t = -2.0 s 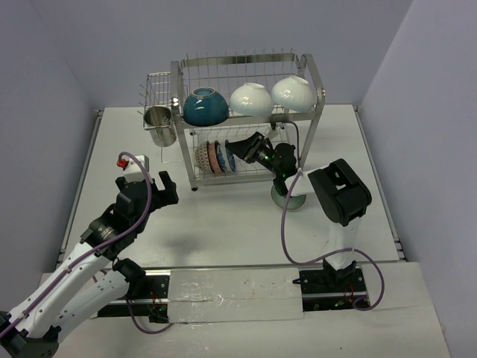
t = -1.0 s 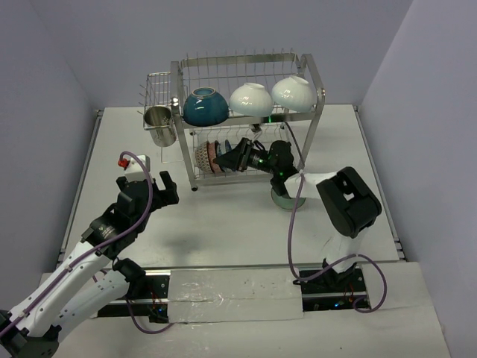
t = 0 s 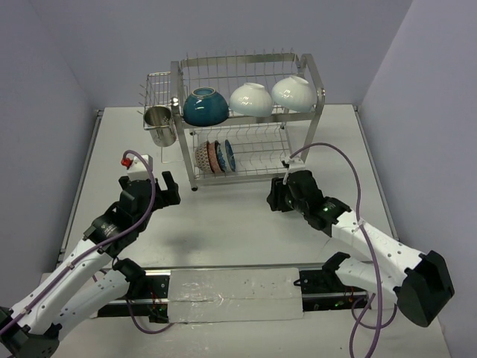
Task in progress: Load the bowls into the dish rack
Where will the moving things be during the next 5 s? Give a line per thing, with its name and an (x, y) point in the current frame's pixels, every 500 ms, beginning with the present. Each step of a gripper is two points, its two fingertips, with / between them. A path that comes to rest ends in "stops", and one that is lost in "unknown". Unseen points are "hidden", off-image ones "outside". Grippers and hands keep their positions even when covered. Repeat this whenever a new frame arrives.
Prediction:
pale green flower bowl: hidden hidden hidden (286, 195) (272, 199) (232, 205) (215, 185) (214, 165) (217, 151) (220, 142) (224, 142)
robot's right gripper: (267, 199)/(279, 197) (270, 206)/(280, 203) (269, 202)/(277, 200) (270, 203)/(276, 201) (263, 200)/(264, 200) (222, 205)/(223, 204) (215, 182)/(215, 182) (217, 158)/(217, 159) (219, 141)/(219, 142) (228, 133)/(228, 134) (233, 132)/(233, 133)

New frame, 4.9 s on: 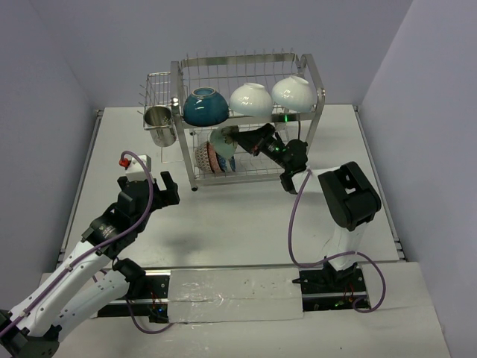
pale green flower bowl: (224, 142) (226, 140) (230, 136) (233, 136) (230, 134) (234, 138) (239, 149) (240, 155) stops
robot's right gripper: (232, 133)/(232, 134) (234, 131)/(233, 131) (238, 125)/(238, 126) (244, 125)/(244, 126) (238, 118)/(237, 119) (246, 130)/(246, 131) (246, 141)/(246, 142) (245, 146)/(245, 147) stops

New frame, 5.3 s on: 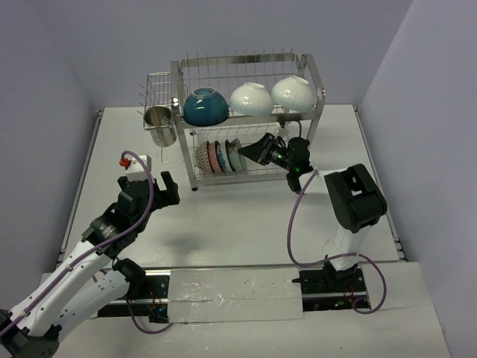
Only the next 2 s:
robot's left gripper: (148, 188)/(176, 185) (149, 188)/(176, 185) (148, 188)/(176, 185) (146, 190)/(173, 186) (125, 184)/(153, 175)
robot's right gripper: (239, 149)/(241, 150) (231, 142)/(233, 143) (216, 187)/(220, 186) (266, 184)/(281, 179) (336, 175)/(365, 180)

